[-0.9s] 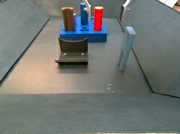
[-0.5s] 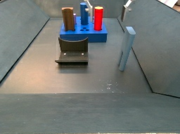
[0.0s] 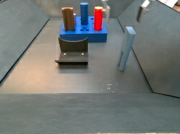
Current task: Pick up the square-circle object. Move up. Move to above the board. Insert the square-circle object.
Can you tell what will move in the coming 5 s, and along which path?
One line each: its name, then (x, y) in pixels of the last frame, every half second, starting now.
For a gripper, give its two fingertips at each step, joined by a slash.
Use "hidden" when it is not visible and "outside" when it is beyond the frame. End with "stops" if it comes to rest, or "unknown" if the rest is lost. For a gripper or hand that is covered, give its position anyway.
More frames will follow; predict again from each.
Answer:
grey-blue square-circle peg: (127, 48) (127, 48) (127, 48) (127, 48) (128, 47) (130, 47) (131, 32) (131, 16) hidden hidden hidden
gripper: (110, 22)/(137, 22) (116, 34)/(141, 35) (115, 40)/(140, 40) (122, 44)/(132, 44) (124, 44)/(135, 44) (124, 43)/(135, 43) (127, 28)/(138, 28) (127, 5)/(138, 7) outside outside outside

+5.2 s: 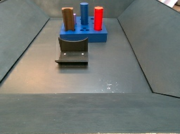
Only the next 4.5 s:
grey-blue square-circle peg: hidden hidden hidden hidden (100, 3) (99, 4) (97, 5) (97, 7) (96, 8) (97, 9)
gripper: outside outside outside outside outside outside outside outside/(97, 0) (96, 2)/(97, 4) (97, 7)/(98, 9)

